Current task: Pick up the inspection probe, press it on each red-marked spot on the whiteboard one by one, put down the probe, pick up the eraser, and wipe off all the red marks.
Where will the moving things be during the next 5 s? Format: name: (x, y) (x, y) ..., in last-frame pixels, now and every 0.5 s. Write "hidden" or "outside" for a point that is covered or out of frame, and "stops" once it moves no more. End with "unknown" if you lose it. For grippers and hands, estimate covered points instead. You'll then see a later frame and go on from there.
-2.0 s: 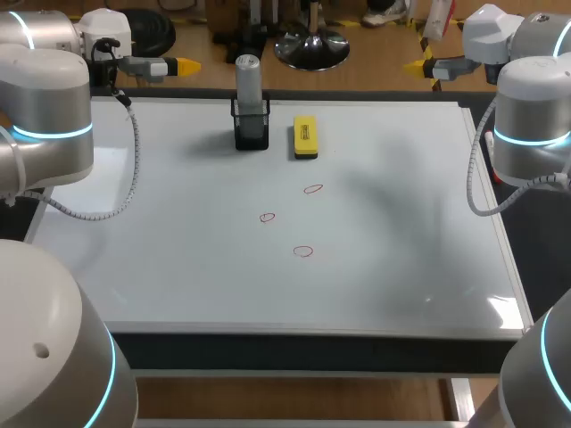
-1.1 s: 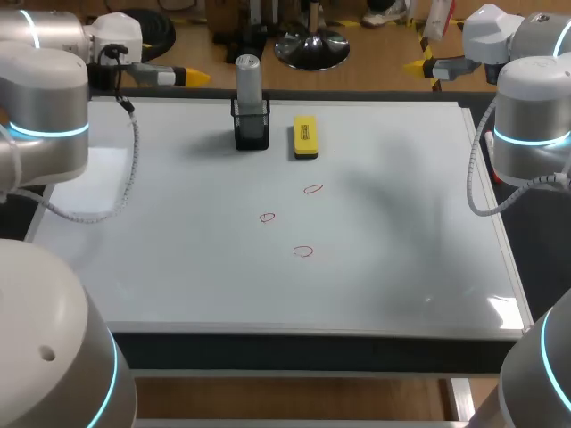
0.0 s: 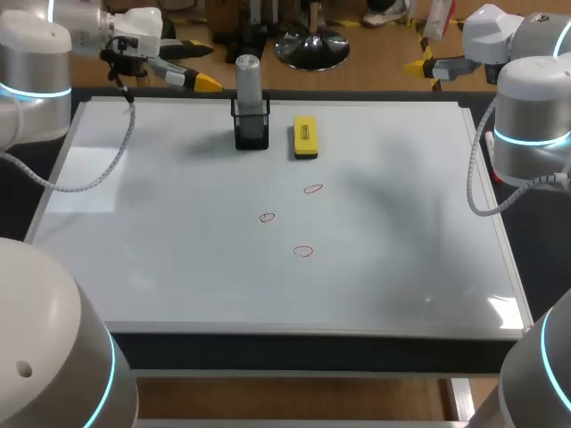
grey cylindrical inspection probe: (250, 98) (250, 98) (250, 98) (250, 96) (250, 94) (250, 87) (249, 78) (249, 69) (231, 64) (214, 59) (196, 53)
robot's left gripper: (217, 66) (234, 72) (249, 75) (261, 77) (261, 75) (262, 74) (261, 66) (260, 51) (257, 33) (243, 23) (206, 32)

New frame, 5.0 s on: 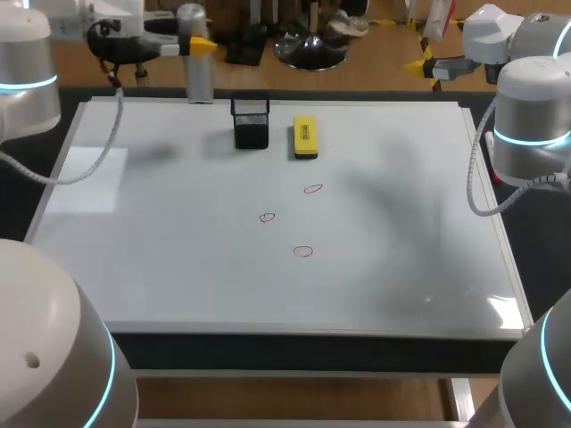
grey cylindrical inspection probe: (196, 53) (162, 71) (143, 84) stops
robot's left gripper: (206, 32) (166, 51) (152, 65) stops
robot's right gripper: (432, 47) (432, 47) (432, 47) (432, 47) (426, 52) (406, 59) (387, 60) (377, 62) (373, 64) (372, 64) (358, 86)

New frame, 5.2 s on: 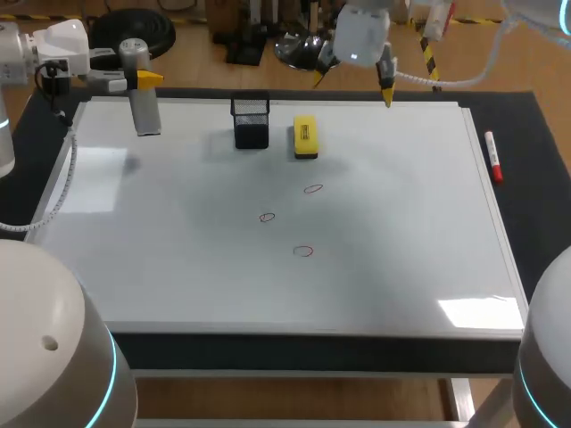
yellow whiteboard eraser: (305, 137) (305, 137) (305, 137) (305, 137) (305, 137) (310, 136) (322, 130) (351, 124) (383, 130) (411, 147) (428, 158)
robot's right gripper: (350, 98) (331, 119) (316, 132) (314, 138) (314, 137) (313, 137) (319, 131) (353, 121) (387, 128) (415, 146) (432, 158)

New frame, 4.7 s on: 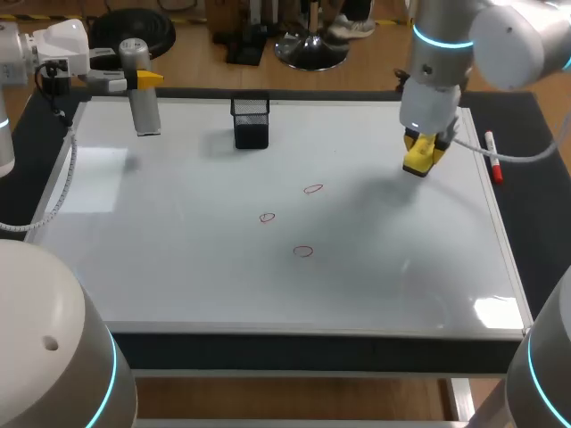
grey cylindrical inspection probe: (141, 86) (141, 86) (141, 86) (141, 86) (143, 88) (159, 103) (190, 127) (217, 146) (237, 159) (258, 173) (260, 175)
yellow whiteboard eraser: (422, 154) (433, 160) stops
robot's left gripper: (150, 65) (150, 65) (150, 65) (150, 65) (150, 65) (165, 79) (201, 107) (232, 129) (256, 146) (270, 155) (274, 157)
robot's right gripper: (425, 153) (435, 160) stops

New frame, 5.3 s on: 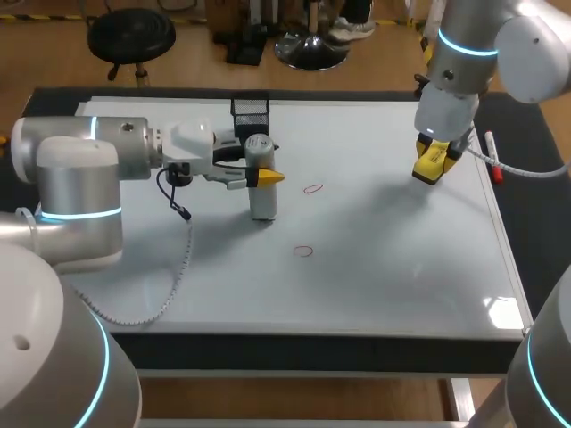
grey cylindrical inspection probe: (261, 177) (262, 179) (262, 179) (259, 176) (236, 170) (195, 172) (157, 180) (126, 188) (115, 191) (109, 193) (108, 193)
robot's left gripper: (274, 159) (274, 161) (275, 161) (272, 159) (251, 151) (205, 150) (161, 157) (133, 165) (119, 168) stops

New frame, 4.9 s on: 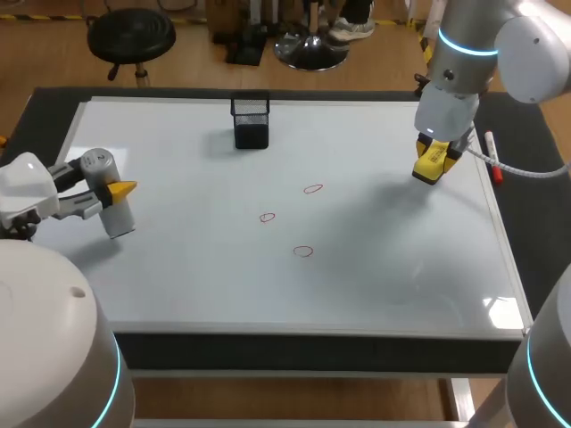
yellow whiteboard eraser: (433, 161) (390, 173) (333, 196) (291, 210) (270, 210) (260, 211) (257, 215) (260, 217) (274, 216) (290, 208) (298, 200)
robot's right gripper: (435, 161) (391, 172) (330, 199) (290, 210) (271, 211) (259, 211) (256, 214) (257, 217) (275, 217) (290, 211) (308, 194)

